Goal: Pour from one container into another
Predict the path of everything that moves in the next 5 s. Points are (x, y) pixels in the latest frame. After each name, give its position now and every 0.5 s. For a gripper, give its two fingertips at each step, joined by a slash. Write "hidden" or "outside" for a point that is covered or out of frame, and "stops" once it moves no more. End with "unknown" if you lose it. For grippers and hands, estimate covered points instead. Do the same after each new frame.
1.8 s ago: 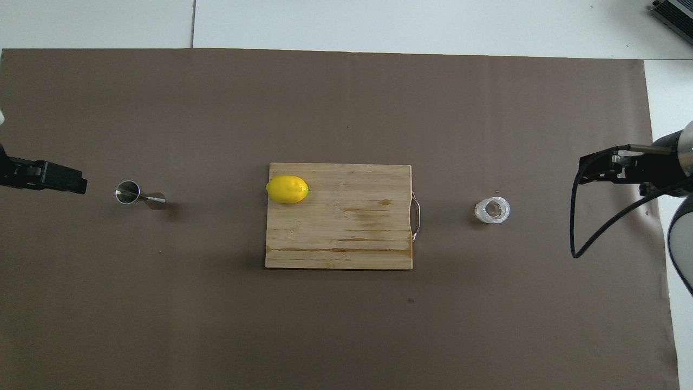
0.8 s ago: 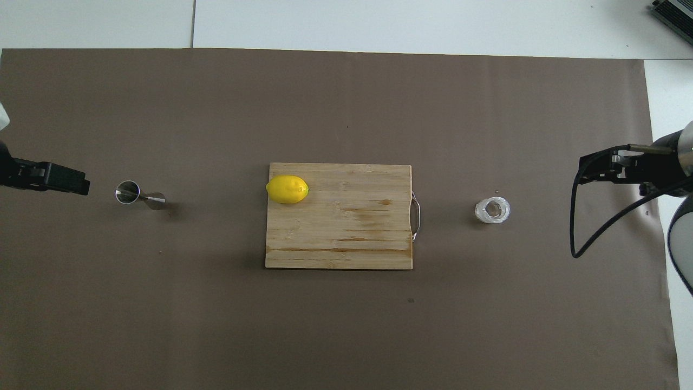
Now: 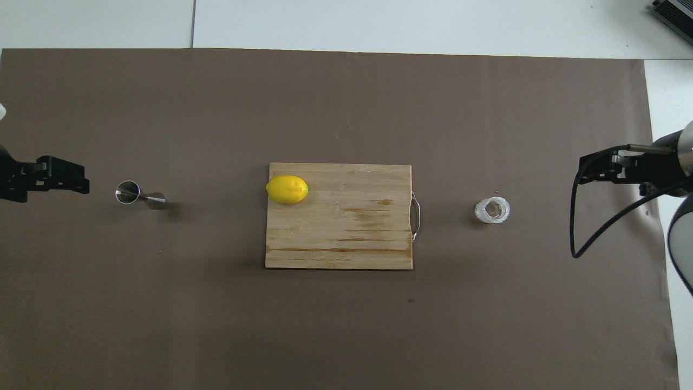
robot's left gripper: (87, 183)/(30, 199) (89, 159)/(54, 201) (102, 157)/(86, 203) (116, 158)/(107, 201) (121, 165)/(115, 207) (130, 160)/(127, 200) (132, 160)/(129, 200) (135, 160)/(132, 201) (137, 161)/(133, 201) (141, 168)/(136, 205) (141, 174)/(136, 207)

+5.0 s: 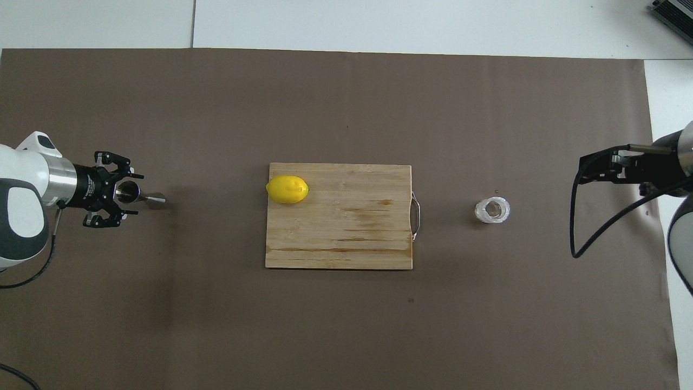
steel jigger: (139, 196) (139, 196) (139, 195) (132, 185) (161, 173) (238, 179) (310, 184) (318, 186) hidden hidden hidden
robot's left gripper: (141, 175)/(136, 207) (140, 175)/(135, 206) (141, 182)/(138, 199) (135, 172)/(131, 190) (169, 157)/(165, 176) (253, 160)/(252, 180) (318, 170)/(319, 190) (358, 187)/(359, 205) (371, 196)/(372, 213) stops

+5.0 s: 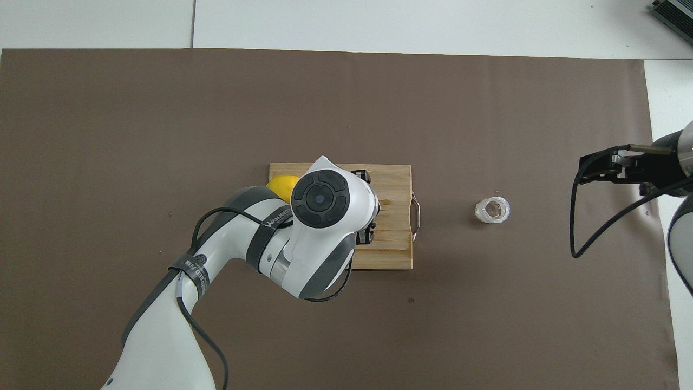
robot's left gripper: (371, 197)/(372, 214) (370, 196)/(371, 216) (366, 183)/(369, 224) (341, 168)/(335, 212) (290, 158)/(268, 198) (229, 155)/(193, 185) (149, 150)/(102, 171) (106, 171)/(50, 172) (79, 183)/(17, 179) (86, 189)/(25, 185) (93, 202)/(34, 199)
robot's right gripper: (642, 188)/(583, 177) (642, 188)/(583, 177) (640, 186)/(581, 179) (627, 191)/(570, 188) (624, 198)/(568, 195) (618, 191)/(564, 198) (583, 188)/(545, 215) (535, 191)/(521, 230) (517, 190)/(510, 229) (506, 196)/(502, 233) (500, 200)/(495, 236)

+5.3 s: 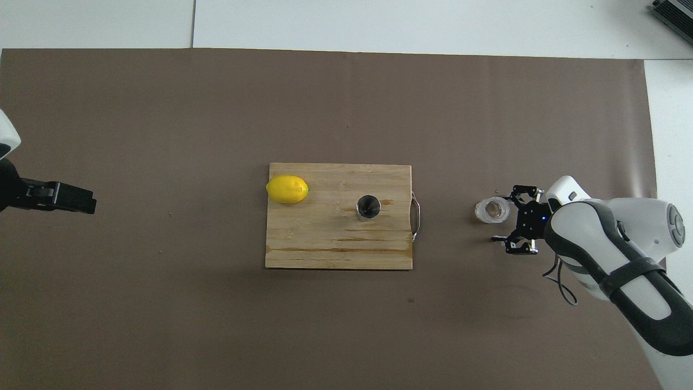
small clear glass: (492, 210) (492, 210) (492, 210) (482, 211) (475, 209) (474, 209) (463, 198) (442, 181) (426, 174) (412, 176) (395, 183)
robot's left gripper: (92, 200)/(32, 197) (92, 200)/(32, 197) (91, 200)/(32, 197) (91, 200)/(32, 197) (91, 200)/(31, 197) (96, 195)/(37, 192) (95, 195)/(36, 192) (95, 194)/(37, 191) (94, 181)/(35, 177) stops
robot's right gripper: (499, 200)/(495, 236) (495, 200)/(490, 235) (490, 201)/(486, 234) (484, 204)/(482, 222) (476, 200)/(474, 218) (476, 196)/(474, 214) (458, 182)/(454, 201) (445, 173)/(441, 192) (430, 167)/(425, 187) (418, 168)/(414, 188) (409, 172)/(407, 193)

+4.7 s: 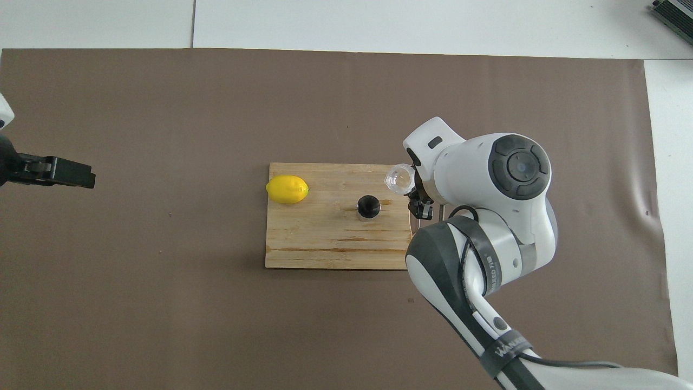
small clear glass: (401, 179) (390, 186) (388, 192) hidden hidden hidden (398, 187) stops
robot's right gripper: (414, 169)/(411, 190) (406, 173)/(405, 194) (401, 177)/(403, 198) (404, 172)/(407, 193) (397, 171)/(403, 192) (397, 169)/(404, 189) (397, 171)/(406, 190) stops

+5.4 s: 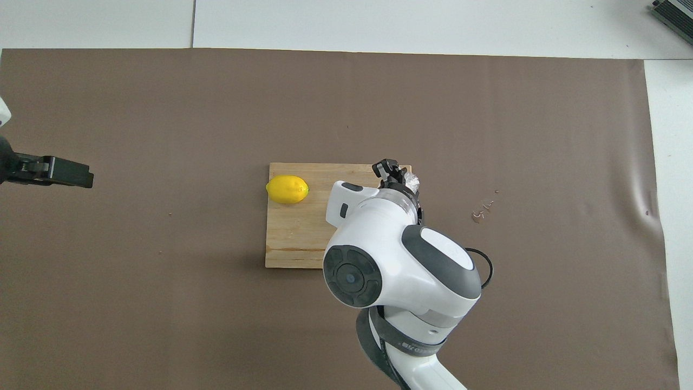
small clear glass: (404, 185) (399, 189) (395, 192) (392, 195) (391, 196) (390, 197) (397, 194) (409, 190) (420, 192) (433, 195) (458, 197)
robot's right gripper: (404, 170)/(415, 189) (398, 174)/(408, 194) (397, 173)/(407, 192) (392, 179)/(403, 197) (390, 180)/(402, 198) (390, 180)/(401, 198) (399, 178)/(408, 197) (411, 175)/(418, 196) (429, 177)/(433, 198) (451, 180)/(453, 201) (469, 187)/(470, 207)

